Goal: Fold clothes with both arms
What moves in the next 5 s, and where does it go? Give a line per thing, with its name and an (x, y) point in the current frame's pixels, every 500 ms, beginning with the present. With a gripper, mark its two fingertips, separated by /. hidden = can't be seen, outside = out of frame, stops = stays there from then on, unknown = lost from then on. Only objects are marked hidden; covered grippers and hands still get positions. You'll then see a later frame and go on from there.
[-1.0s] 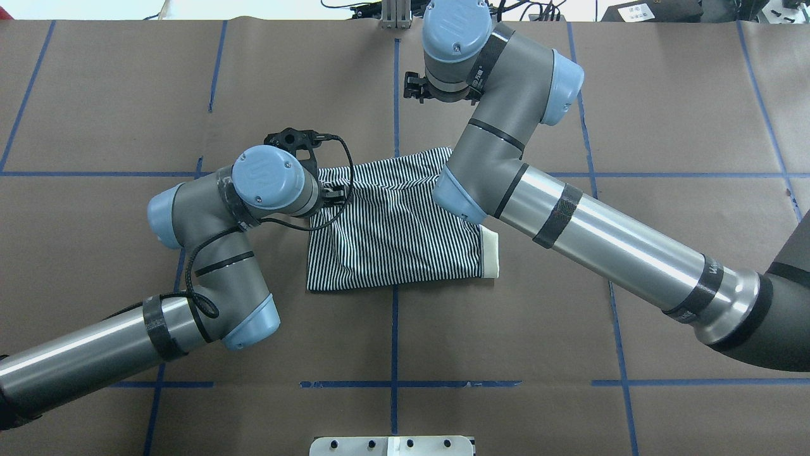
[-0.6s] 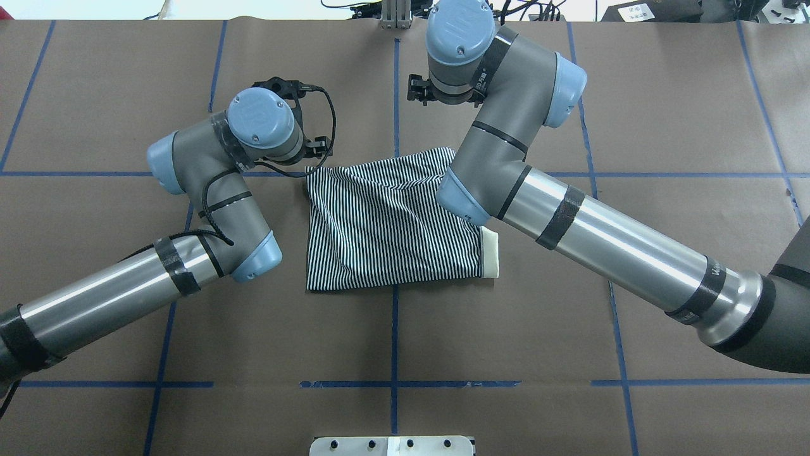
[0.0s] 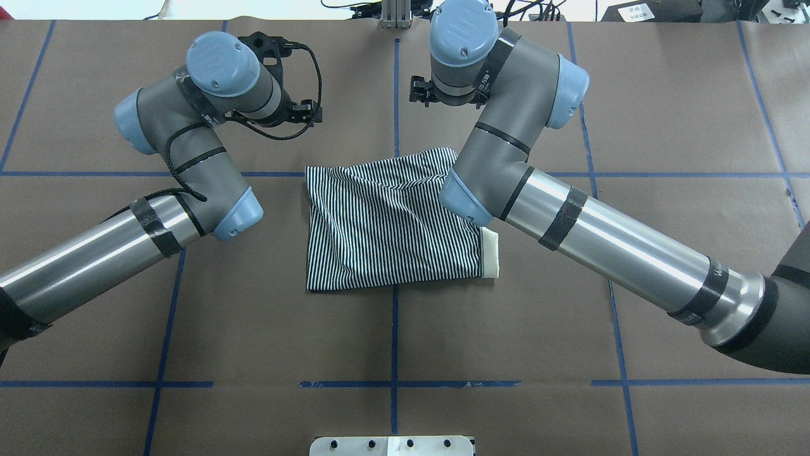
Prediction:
robot's left gripper: (267, 122)/(310, 122) (248, 128)/(294, 128) (156, 134)/(207, 144) outside/(40, 125) outside outside outside outside outside outside outside
robot's right gripper: (429, 102)/(476, 104) (474, 103)/(522, 101) (611, 111)/(659, 102) (749, 140)/(797, 123) outside outside outside outside outside stops

